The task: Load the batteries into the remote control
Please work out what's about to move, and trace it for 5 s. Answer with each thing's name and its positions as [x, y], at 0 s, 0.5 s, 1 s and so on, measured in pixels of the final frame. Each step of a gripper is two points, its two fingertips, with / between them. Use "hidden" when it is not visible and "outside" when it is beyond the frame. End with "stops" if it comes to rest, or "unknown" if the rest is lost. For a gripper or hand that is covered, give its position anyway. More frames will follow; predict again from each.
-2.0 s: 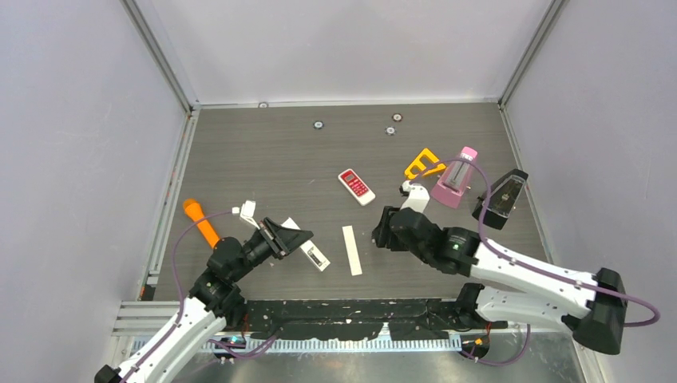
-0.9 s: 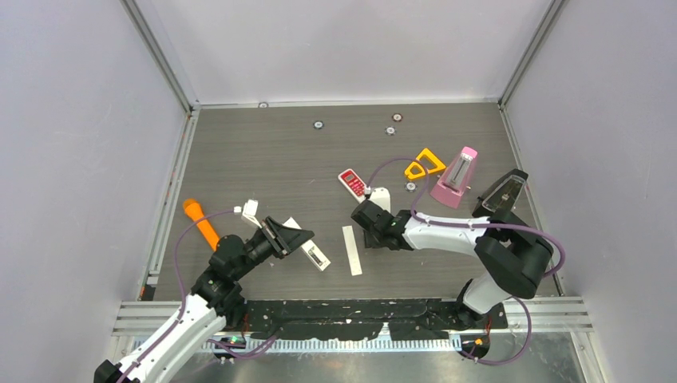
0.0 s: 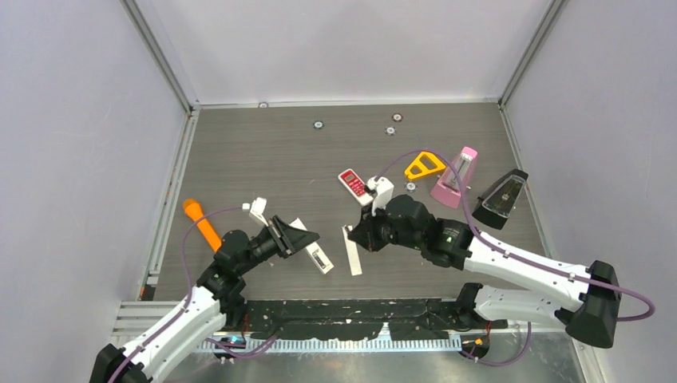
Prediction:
small dark battery: [348, 230] [322, 254] [321, 252] [320, 254] hidden [315, 249] stops
robot's left gripper: [315, 234]/[317, 233] [316, 232]/[317, 231] [316, 231]/[317, 229] [317, 232]/[318, 230] [314, 229]/[315, 228] [312, 229]/[310, 225] stops
robot's right gripper: [350, 236]/[351, 235] [328, 258]/[329, 256] [331, 260]/[333, 259] [326, 259]/[332, 254] [318, 256]/[339, 241] [328, 253]/[345, 243] [320, 248]/[336, 242] stops

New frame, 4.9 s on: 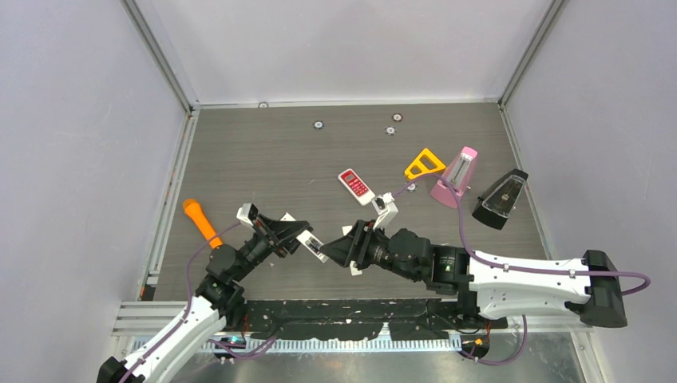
white remote control: [305, 238] [305, 239] [306, 240] [307, 242] [309, 245] [310, 246] [312, 248] [313, 251] hidden hidden hidden
small dark battery: [315, 248] [315, 248] [316, 250] [318, 254] [319, 258] [319, 261] hidden hidden hidden hidden hidden
robot's left gripper: [310, 225]/[307, 221] [310, 226]/[308, 222] [311, 226]/[308, 222] [314, 228]/[313, 226] [319, 231]/[318, 230] [319, 232]/[319, 232] [321, 236]/[321, 236] [323, 238]/[322, 239] [320, 235]/[321, 235] [308, 231]/[310, 230] [303, 234]/[310, 229]
robot's right gripper: [322, 248]/[333, 246] [320, 248]/[329, 248] [315, 249]/[328, 248] [321, 248]/[337, 243] [324, 265]/[334, 257] [324, 265]/[329, 262] [319, 262]/[330, 254] [318, 264]/[323, 260] [318, 265]/[335, 253] [300, 267]/[317, 251] [308, 261]/[317, 252]

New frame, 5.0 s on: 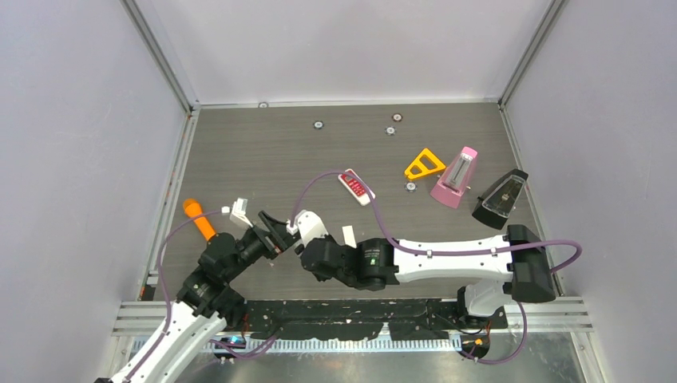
white battery cover: [352, 250] [352, 250] [352, 250] [352, 250] [352, 250] [352, 250] [352, 250] [353, 250] [353, 250] [356, 244] [356, 236]
robot's left gripper: [296, 234]/[307, 226] [227, 245]/[248, 225] [215, 243]/[237, 224] [223, 238]/[247, 223] [236, 234]/[261, 221] [245, 234]/[270, 223] [247, 234]/[271, 223] [248, 234]/[273, 224] [254, 233]/[279, 225] [295, 241]/[315, 241] [322, 242]/[339, 246]
robot's right gripper: [310, 261]/[319, 252] [324, 273]/[330, 264] [328, 272]/[330, 262] [328, 273]/[335, 247] [341, 236]/[364, 223] [345, 248]/[366, 239] [344, 248]/[363, 240] [344, 245]/[358, 241] [348, 242]/[357, 240] [353, 236]/[362, 234] [351, 223]/[360, 223]

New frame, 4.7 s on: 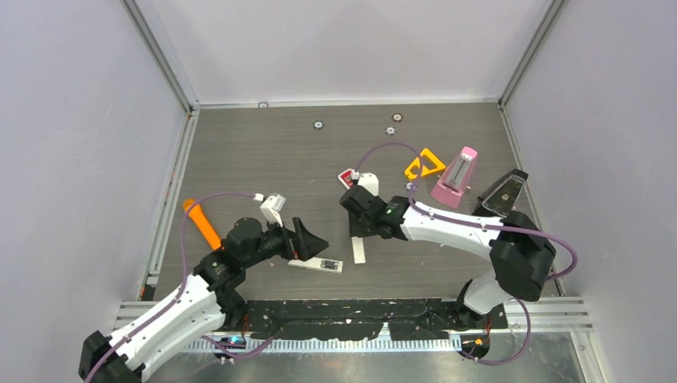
white battery cover: [358, 238] [354, 233] [353, 233] [348, 224] [340, 209] [339, 196] [342, 195] [351, 215] [351, 226] [351, 236] [350, 247]
robot's left gripper: [308, 239]/[327, 242] [331, 243]/[348, 246] [349, 240]/[358, 241] [355, 239]/[355, 240] [335, 208]/[335, 208] [339, 195]/[339, 196] [340, 188]/[340, 189] [345, 206]/[346, 206] [348, 227]/[348, 228] [348, 231]/[348, 231] [343, 224]/[347, 233]
robot's right gripper: [353, 228]/[362, 227] [350, 222]/[359, 222] [352, 223]/[360, 225] [348, 219]/[371, 224] [373, 201]/[389, 208] [365, 202]/[378, 210] [368, 204]/[380, 212] [368, 208]/[381, 215] [355, 235]/[362, 232] [353, 245]/[360, 240] [352, 244]/[352, 244]

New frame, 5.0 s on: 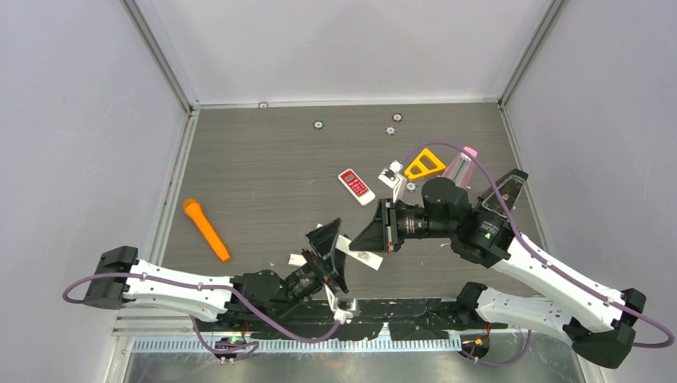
white battery cover: [350, 248] [370, 223] [389, 200] [387, 190] [381, 189] [375, 190] [367, 200] [359, 222] [356, 242] [353, 255] [353, 253]
robot's left gripper: [342, 221]/[348, 236] [324, 208]/[346, 240] [323, 202]/[350, 229] [378, 227]/[386, 232] [378, 219]/[383, 218] [384, 220]/[385, 219] [376, 232]/[376, 233] [349, 258]/[349, 258] [328, 275]/[329, 276] [326, 276]/[326, 277] [324, 257]/[326, 286]
robot's right gripper: [351, 245]/[352, 245] [364, 221]/[365, 221] [391, 201]/[391, 201] [386, 191]/[387, 191] [381, 189]/[381, 190] [374, 192]/[374, 192] [381, 195]/[386, 199] [383, 218]/[401, 190] [370, 245]/[379, 214] [363, 251]/[364, 239] [363, 248]/[363, 246]

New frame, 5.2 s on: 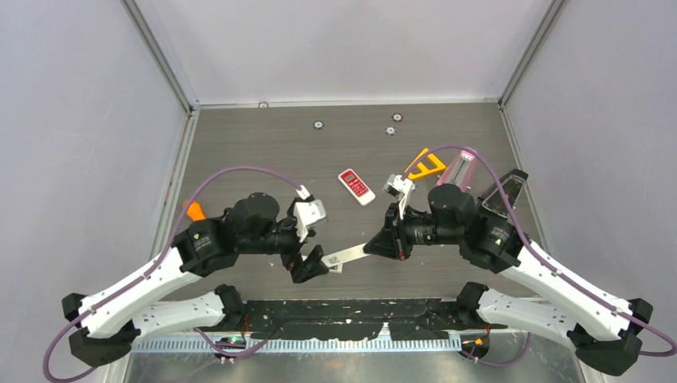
white battery cover: [352, 253] [334, 250] [326, 252] [321, 256] [318, 257] stops
robot's left gripper: [315, 236]/[328, 268] [288, 233]/[314, 239] [275, 250]/[299, 244] [274, 254]/[295, 248] [274, 259]/[294, 252] [276, 260]/[294, 255] [279, 260]/[293, 256] [280, 262]/[294, 258] [281, 262]/[295, 258] [281, 261]/[295, 258] [287, 260]/[295, 259]
robot's right gripper: [365, 248]/[366, 246] [353, 254]/[354, 254] [330, 253]/[331, 254] [328, 255]/[329, 255] [329, 256]/[330, 257] [331, 259]/[331, 260] [329, 261]/[330, 262] [334, 261]/[334, 262] stops

